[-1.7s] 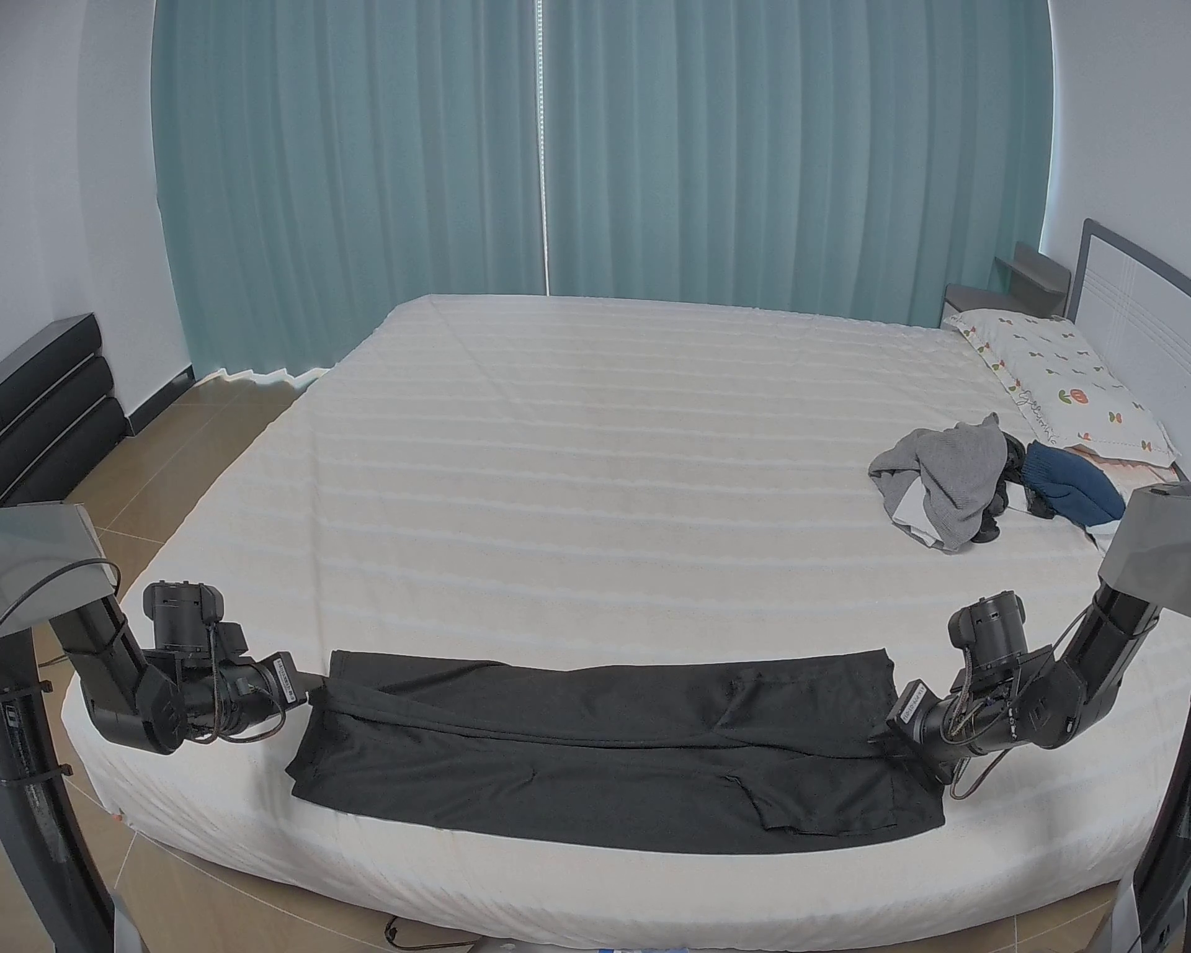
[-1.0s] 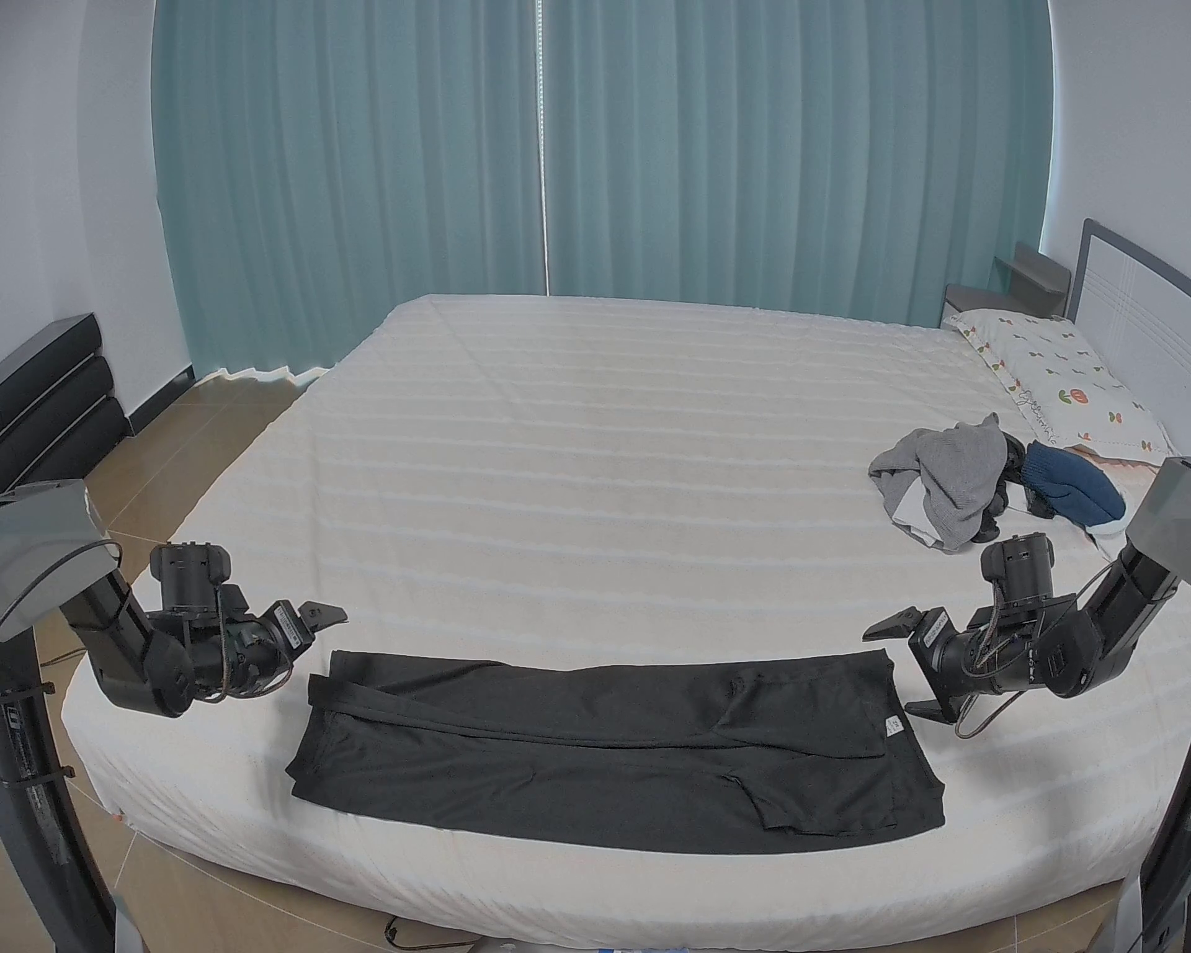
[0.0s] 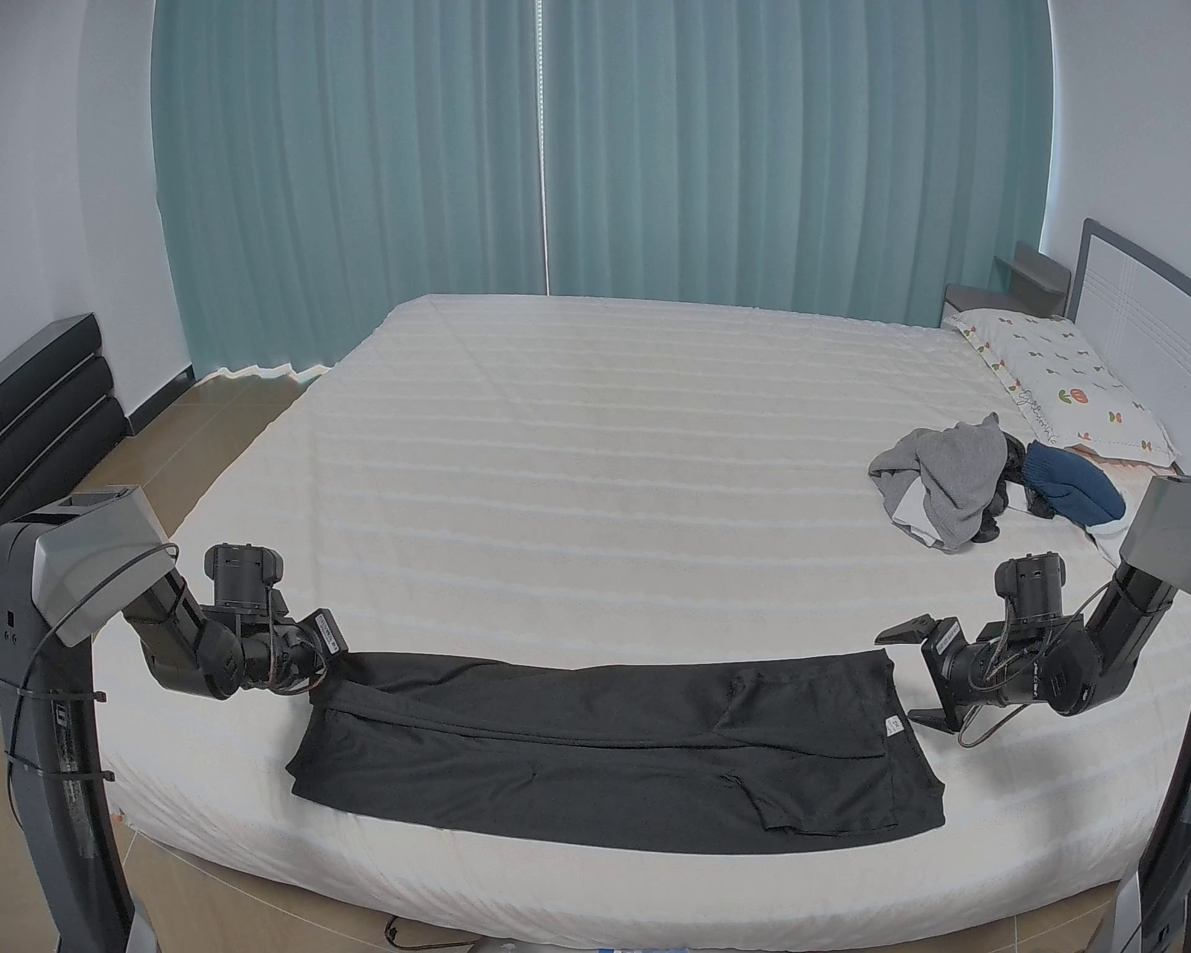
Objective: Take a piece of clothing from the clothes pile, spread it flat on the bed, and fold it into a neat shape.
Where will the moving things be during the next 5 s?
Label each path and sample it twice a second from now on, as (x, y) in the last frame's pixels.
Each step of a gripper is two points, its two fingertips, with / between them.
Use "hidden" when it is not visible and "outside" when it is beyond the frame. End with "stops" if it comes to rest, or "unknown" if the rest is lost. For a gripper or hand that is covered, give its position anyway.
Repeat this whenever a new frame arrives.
robot's left gripper: (334, 649)/(338, 647) (328, 632)/(332, 630) (305, 648)/(356, 605) (313, 678)/(374, 659) (313, 691)/(377, 676) (338, 689)/(349, 688) (338, 685)/(344, 684) (337, 682)/(343, 681) (316, 683)/(384, 676) (348, 688)/(352, 688) (347, 675)/(352, 675)

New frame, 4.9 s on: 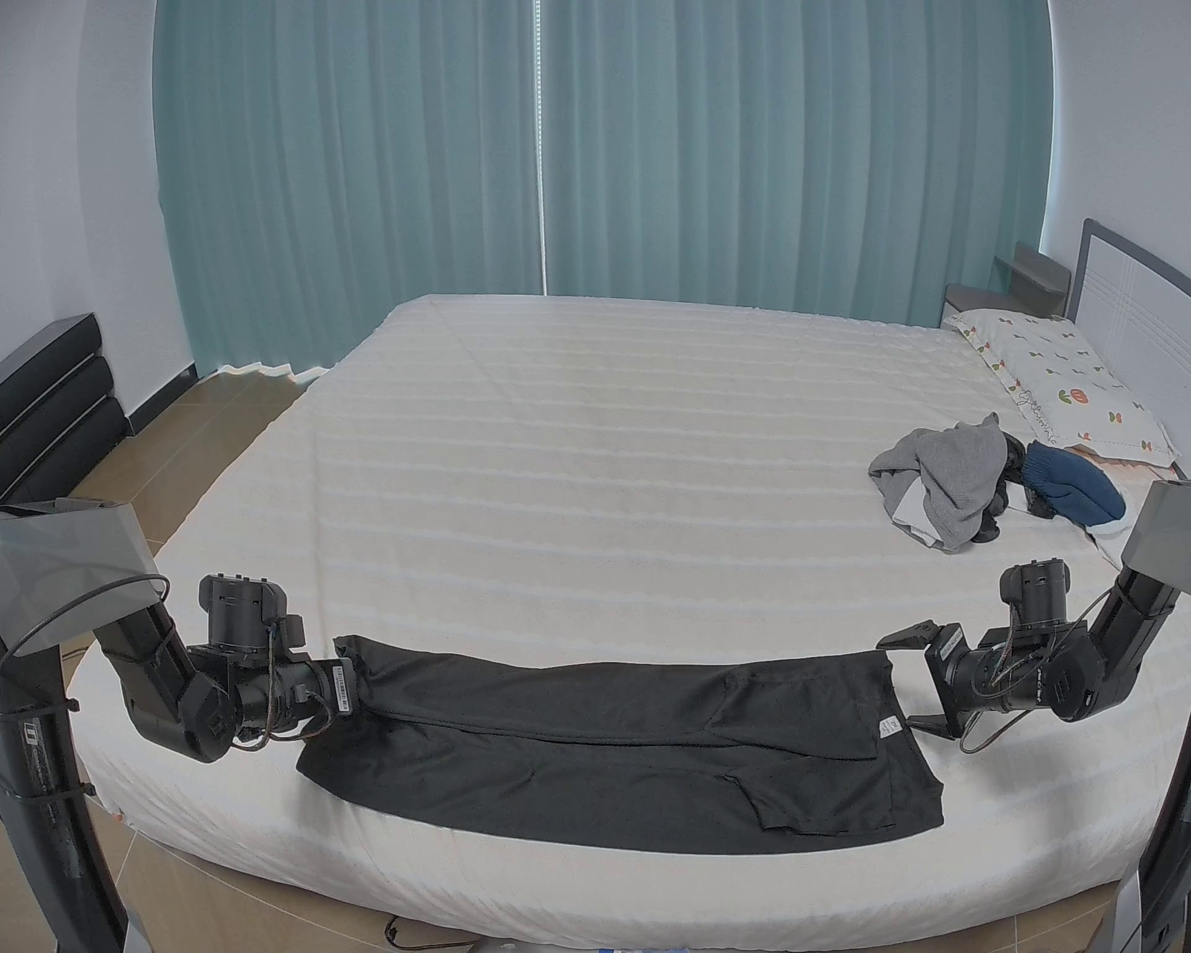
black trousers: (623, 746) (619, 736) (615, 725) (610, 715) (565, 719) (519, 724) (473, 728) (473, 727) (472, 718) (470, 689) (493, 684)
robot's left gripper: (347, 677)/(352, 677) (348, 669)/(353, 668) (365, 646)/(369, 645) (390, 637)/(395, 636) (432, 632)/(437, 632) (497, 642)/(503, 642) (560, 660)/(565, 659) (520, 685)/(612, 676) (467, 719)/(557, 702) (404, 730)/(480, 695) (373, 712)/(432, 661)
robot's right gripper: (883, 640)/(910, 710) (883, 640)/(910, 710) (883, 639)/(910, 710) (883, 639)/(911, 710) (884, 634)/(911, 705) (884, 636)/(911, 706) (884, 637)/(911, 707) (884, 637)/(911, 707) (884, 638)/(911, 708) (871, 637)/(901, 706) (769, 641)/(823, 703)

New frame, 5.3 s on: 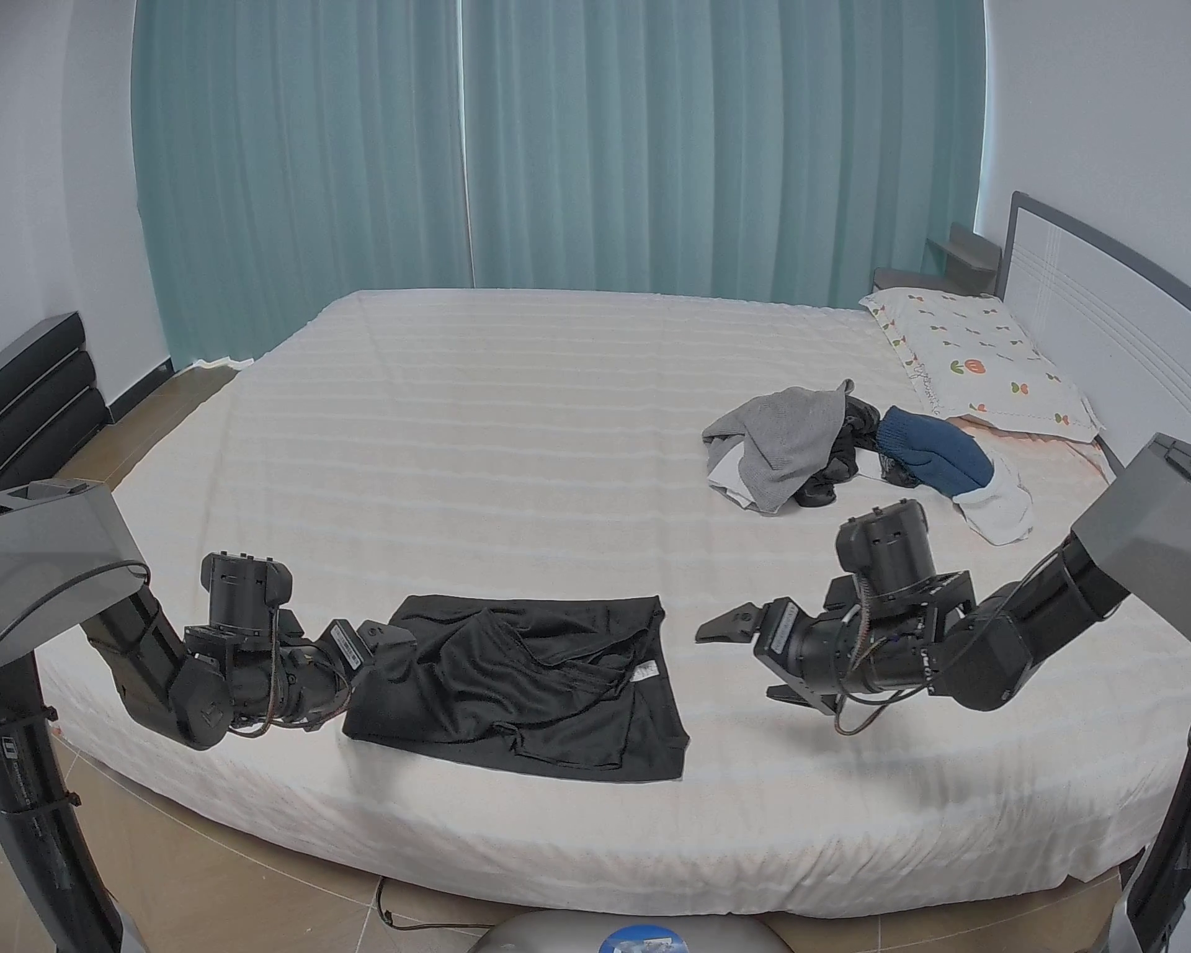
black trousers: (523, 685) (607, 685) (670, 689) (681, 692) (681, 692) (684, 692) (687, 691) (690, 691) (692, 706) (693, 722) (694, 733)
robot's left gripper: (358, 694)/(407, 636) (361, 694)/(405, 633) (363, 697)/(406, 636) (365, 699)/(409, 639) (365, 700)/(409, 639) (364, 700)/(409, 639) (364, 700)/(409, 639) (364, 699)/(409, 639) (363, 699)/(408, 639) (362, 699)/(407, 638) (424, 693)/(478, 636)
robot's right gripper: (693, 625)/(761, 678) (610, 625)/(688, 663) (617, 603)/(698, 627) (633, 610)/(690, 626) (704, 620)/(708, 621) (777, 638)/(781, 640) (850, 685)/(854, 686) (835, 715)/(857, 719) (786, 646)/(851, 682) (774, 625)/(832, 673) (772, 617)/(822, 677)

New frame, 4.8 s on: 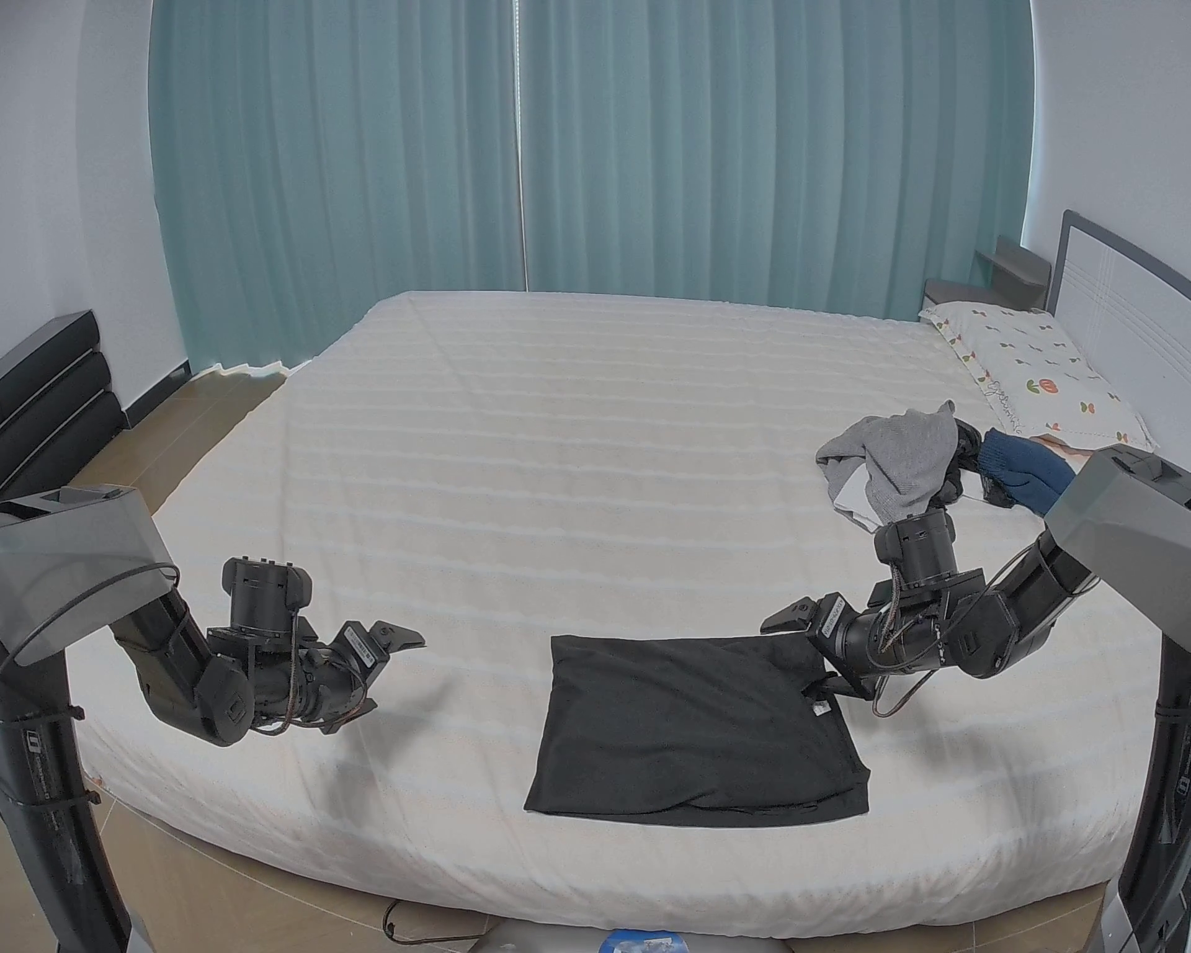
robot's left gripper: (380, 703)/(428, 644) (503, 668)/(563, 617) (543, 670)/(604, 634) (538, 650)/(542, 647) (529, 654)/(533, 651) stops
robot's right gripper: (768, 618)/(821, 674) (787, 613)/(833, 678) (793, 607)/(835, 672) (767, 611)/(813, 673) (739, 621)/(788, 679) (778, 646)/(781, 649) (811, 634)/(814, 637) (816, 625)/(819, 628) (816, 618)/(819, 622) (801, 645)/(847, 693) (784, 701)/(837, 736)

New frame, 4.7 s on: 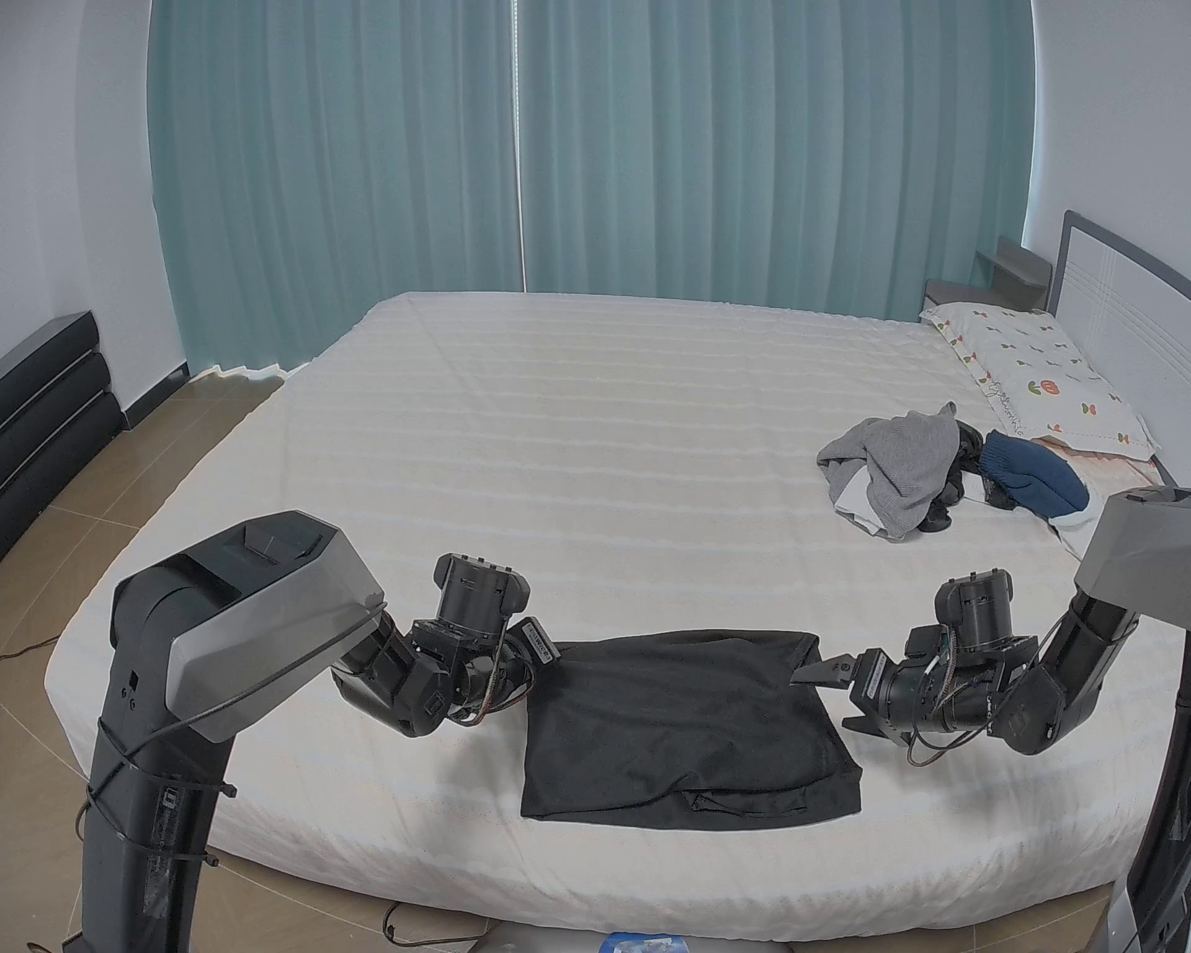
robot's right gripper: (796, 675)/(846, 716) (781, 712)/(836, 744) (828, 762)/(831, 763) (856, 777)/(859, 778) (833, 775)/(872, 779) (795, 652)/(847, 698) (762, 596)/(804, 656) (782, 639)/(784, 643) (807, 618)/(809, 622) (815, 612)/(818, 619) (794, 594)/(829, 656)

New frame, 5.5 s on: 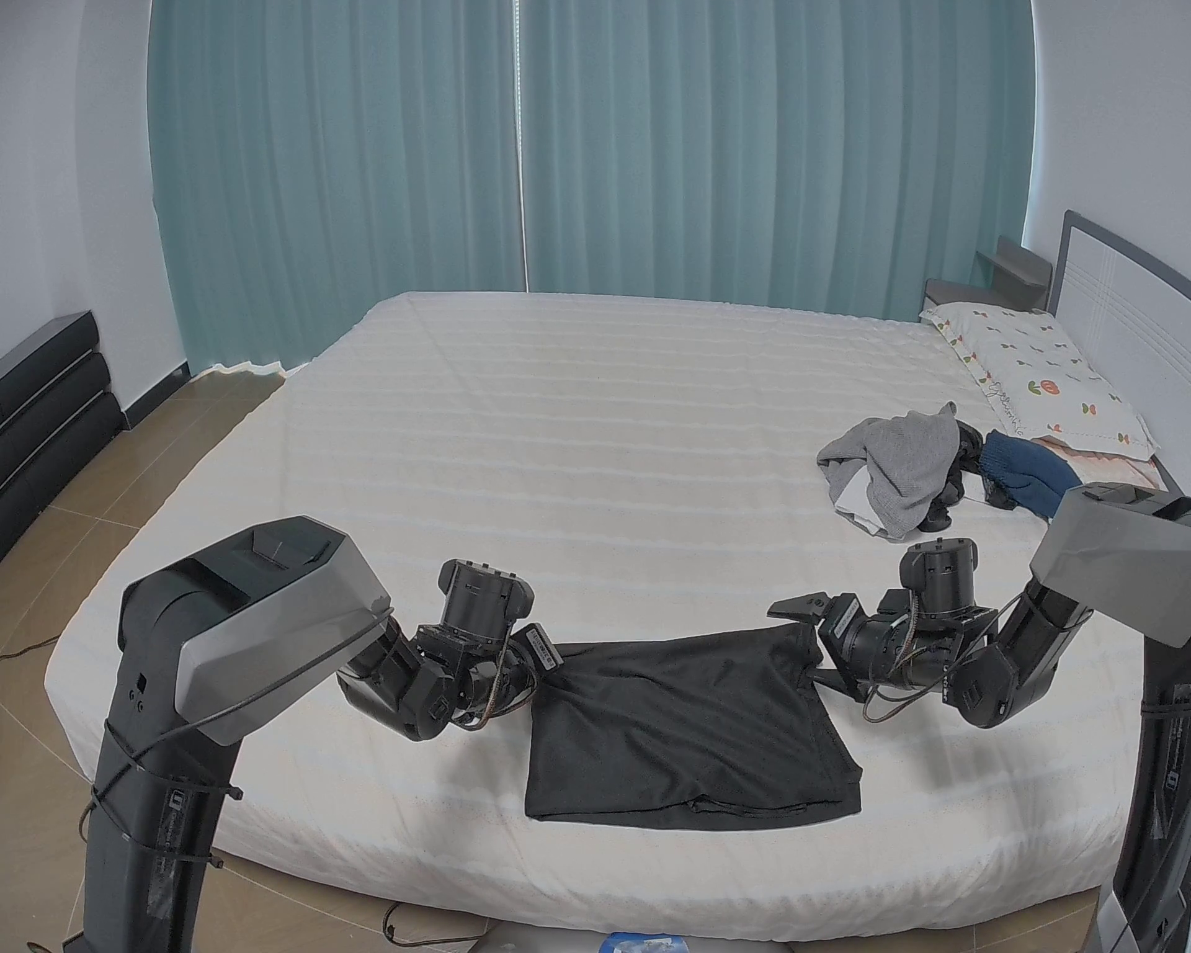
robot's left gripper: (532, 664)/(537, 661) (532, 664)/(537, 661) (532, 664)/(537, 661) (532, 664)/(536, 661) (532, 664)/(536, 661) (532, 664)/(536, 661) (532, 665)/(536, 663) (500, 671)/(564, 627) (479, 643)/(531, 584) (475, 639)/(527, 581) (482, 645)/(535, 589)
robot's right gripper: (772, 604)/(808, 664) (769, 610)/(806, 668) (786, 640)/(789, 645) (805, 638)/(807, 641) (819, 623)/(820, 626) (825, 629)/(829, 633) (807, 643)/(852, 689) (805, 675)/(853, 715) (784, 729)/(840, 755) (826, 763)/(830, 764) (851, 772)/(855, 772)

